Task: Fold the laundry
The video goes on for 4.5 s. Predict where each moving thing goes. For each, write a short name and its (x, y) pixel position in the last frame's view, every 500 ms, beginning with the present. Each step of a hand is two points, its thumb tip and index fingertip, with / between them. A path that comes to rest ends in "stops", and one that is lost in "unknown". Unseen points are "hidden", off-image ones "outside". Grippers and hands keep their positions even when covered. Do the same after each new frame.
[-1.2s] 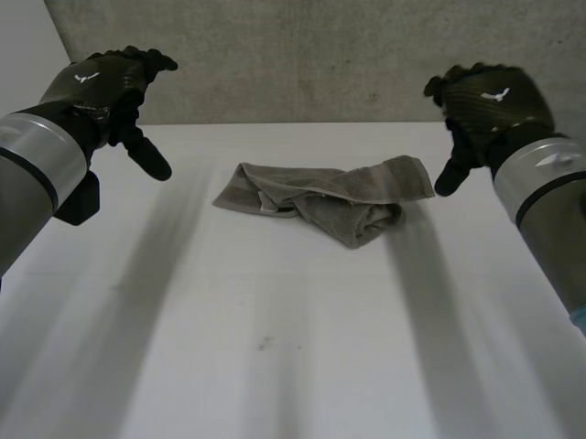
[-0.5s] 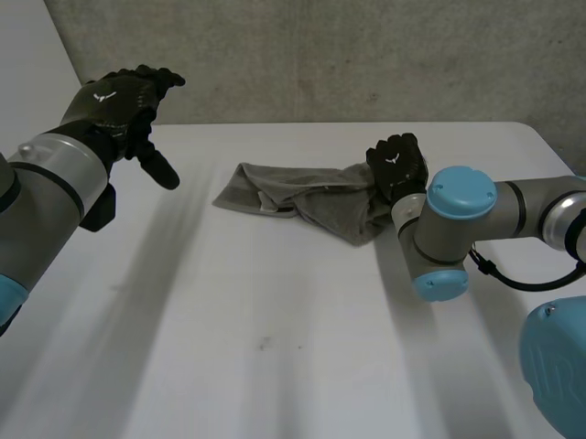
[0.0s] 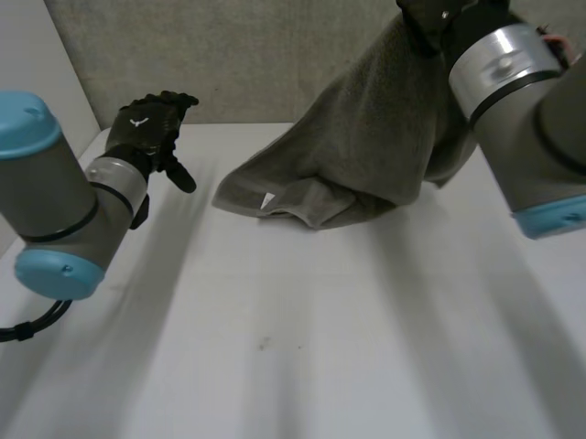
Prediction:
gray towel: (368, 142) (386, 159) (391, 162) (387, 166) (344, 208) (291, 229) (299, 156) (296, 189) (271, 216) (247, 197)
left robot hand: (191, 188)/(197, 102) (247, 220)/(264, 143) (263, 248)/(281, 169) (243, 221)/(256, 166) (175, 173)/(186, 156) (131, 185)/(144, 166) (139, 158)/(150, 134) (142, 193)/(153, 169) (153, 161)/(168, 142) (155, 97)/(172, 81)
right robot hand: (423, 46)/(407, 23) outside outside outside (479, 106)/(462, 89) (437, 227)/(411, 196) (432, 165)/(409, 126) (419, 228)/(400, 183) (378, 290)/(362, 222) (343, 286)/(342, 231)

